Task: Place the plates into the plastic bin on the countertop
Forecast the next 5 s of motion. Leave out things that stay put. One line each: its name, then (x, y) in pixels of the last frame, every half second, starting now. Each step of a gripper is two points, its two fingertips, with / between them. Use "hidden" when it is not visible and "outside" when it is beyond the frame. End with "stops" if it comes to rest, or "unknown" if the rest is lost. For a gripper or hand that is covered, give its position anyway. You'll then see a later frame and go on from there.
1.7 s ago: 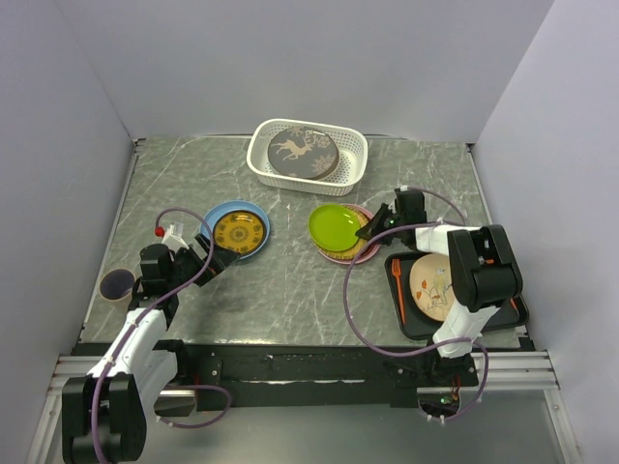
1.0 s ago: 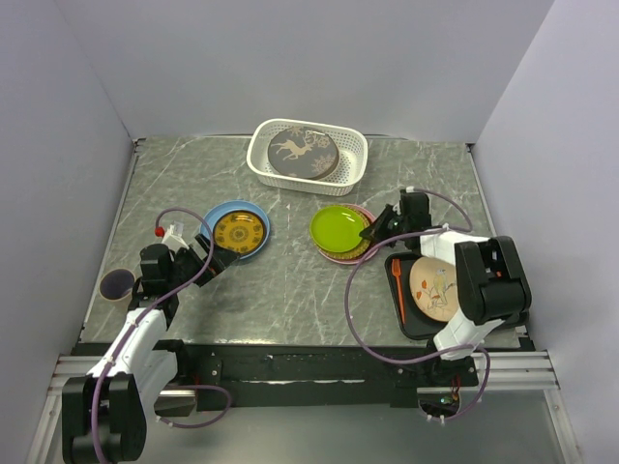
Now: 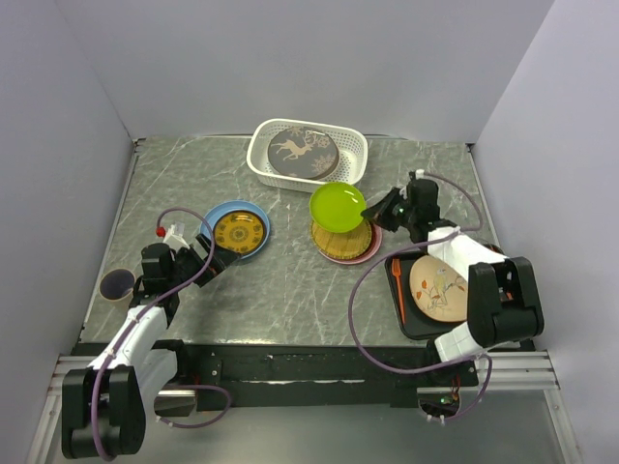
green plate: (338, 207) (329, 188) (320, 169) (316, 159) (312, 153) (307, 153) stops
robot's left gripper: (223, 267)/(240, 254) (223, 268)/(240, 255) (224, 269)/(240, 255) (224, 269)/(240, 255) (224, 269)/(240, 256) (224, 269)/(241, 256) (224, 269)/(241, 256) (225, 268)/(241, 255) (211, 253)/(231, 239) (206, 248)/(226, 232) (208, 239)/(225, 225)
robot's right gripper: (363, 214)/(363, 214) (354, 191)/(354, 191) (345, 177)/(345, 177) (340, 164)/(340, 164) (335, 160)/(335, 160) (327, 156)/(327, 156) (323, 159)/(328, 163) (325, 160)/(335, 169) (315, 189)/(326, 196) (308, 215)/(319, 221) (312, 227)/(322, 232)

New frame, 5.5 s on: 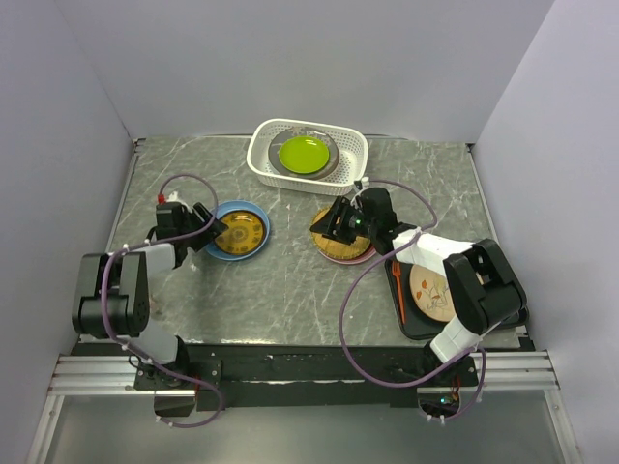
yellow patterned plate with dark rim: (239, 232) (245, 230) (248, 231) (245, 219) (248, 226) (272, 237) (280, 238) (279, 238) (279, 237) (284, 227) (291, 212)
robot's left gripper: (213, 237)/(226, 226) (225, 233)/(225, 233) (225, 235)/(225, 234) (220, 221)/(220, 221) (222, 230)/(222, 230) (246, 237)/(246, 237) (254, 238)/(254, 238) (242, 243)/(263, 233) (239, 240)/(261, 231) (234, 243)/(257, 233) (234, 243)/(257, 233)
robot's right gripper: (311, 228)/(322, 234) (309, 228)/(319, 234) (305, 229)/(315, 235) (304, 231)/(314, 237) (296, 233)/(306, 238) (290, 237)/(301, 242) (295, 240)/(295, 241) (293, 241)/(293, 241) (294, 242)/(294, 242) (297, 239)/(297, 239) (308, 212)/(308, 212)

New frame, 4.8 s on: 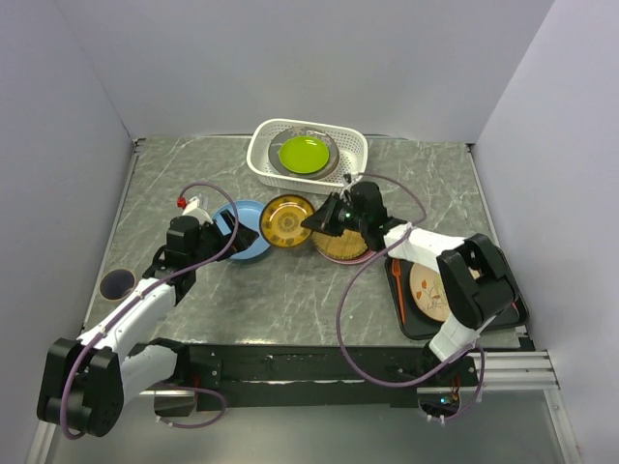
yellow patterned plate with dark rim: (287, 220) (296, 199) (304, 173) (305, 162) (305, 154) (305, 151) (305, 151) (306, 153) (308, 154) (313, 160) (311, 159)
robot's left gripper: (234, 243)/(257, 233) (233, 246)/(257, 236) (231, 247)/(255, 237) (232, 255)/(256, 245) stops
robot's right gripper: (303, 224)/(304, 224) (312, 198)/(312, 199) (319, 181)/(319, 181) (321, 168)/(322, 168) (320, 157)/(320, 157) (318, 158)/(318, 159) (317, 155)/(318, 156) (316, 156)/(317, 157) (312, 152)/(323, 164) (316, 155)/(331, 168) (320, 167)/(336, 178)

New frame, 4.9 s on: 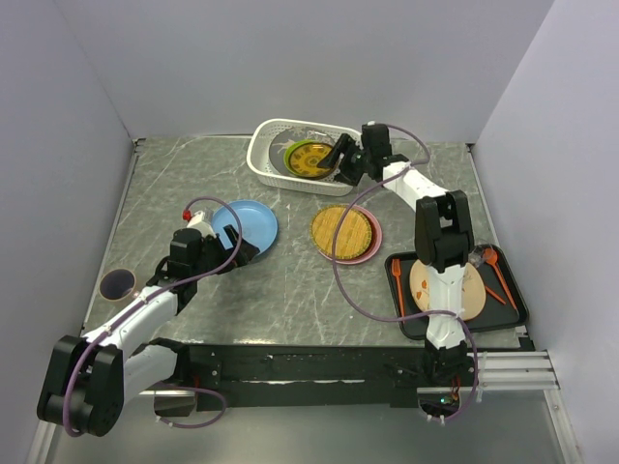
blue plate: (243, 230) (243, 230) (243, 230) (243, 230) (243, 230) (243, 230) (245, 230) (257, 232) (258, 236) (269, 233) (285, 241)
robot's left gripper: (234, 257)/(258, 249) (235, 259)/(258, 251) (233, 262)/(256, 253) (222, 263)/(247, 252) (216, 265)/(241, 252) (219, 272)/(240, 255) (226, 256)/(241, 241) (235, 253)/(235, 252) (234, 257)/(234, 257) (242, 250)/(242, 250) (256, 255)/(256, 255)
robot's right gripper: (319, 166)/(335, 178) (324, 169)/(334, 176) (328, 164)/(339, 172) (335, 183)/(347, 191) (340, 210)/(352, 216) (342, 221)/(353, 228) (343, 223)/(355, 229) (343, 223)/(355, 230) (342, 224)/(355, 230) (315, 240)/(329, 243) (308, 246)/(322, 249)

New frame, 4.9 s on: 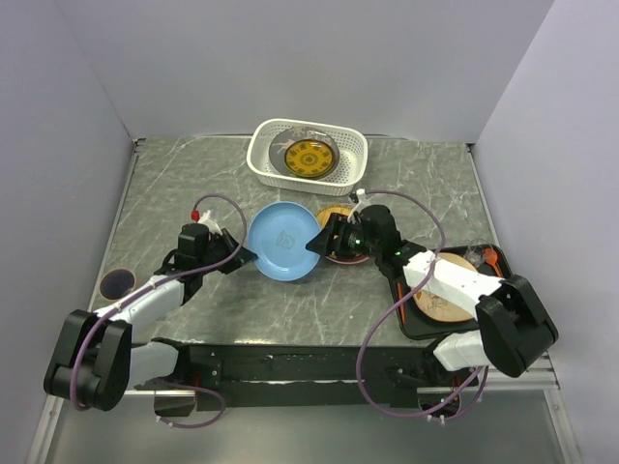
blue plate: (284, 241) (288, 242) (288, 242) (285, 238) (277, 208) (293, 166) (299, 142) (299, 143) (304, 141) (307, 140) (309, 139)
robot's left gripper: (255, 255)/(255, 255) (255, 254)/(255, 254) (248, 257)/(265, 248) (240, 251)/(261, 241) (237, 249)/(257, 243) (238, 252)/(258, 246) (239, 254)/(259, 248) (240, 255)/(260, 248) (240, 259)/(260, 252) stops
robot's right gripper: (307, 245)/(322, 248) (318, 250)/(318, 250) (319, 252)/(319, 252) (317, 250)/(317, 250) (306, 217)/(306, 217) (322, 182)/(322, 182) (324, 157)/(324, 157) (326, 160)/(326, 160) (330, 159)/(330, 159) (325, 158)/(331, 163) (325, 152)/(335, 161)

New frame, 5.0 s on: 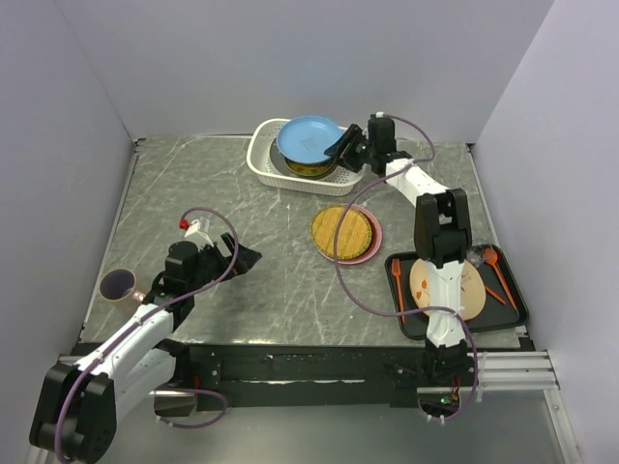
woven bamboo plate: (341, 232) (341, 232) (341, 232) (341, 232) (341, 232) (343, 232) (345, 231) (346, 232) (341, 236) (333, 237) (329, 238)
robot's left gripper: (238, 261)/(259, 254) (237, 259)/(259, 252) (238, 259)/(259, 252) (251, 253)/(272, 245) (276, 245)/(293, 239) (300, 245)/(313, 239) (313, 236)/(322, 232) (318, 232)/(318, 232) (311, 234)/(311, 234) (301, 231)/(301, 231) (300, 229)/(300, 228)
robot's right gripper: (326, 153)/(336, 162) (333, 166)/(345, 177) (336, 172)/(349, 182) (348, 220)/(362, 231) (349, 234)/(361, 243) (355, 253)/(366, 261) (358, 260)/(370, 268) stops

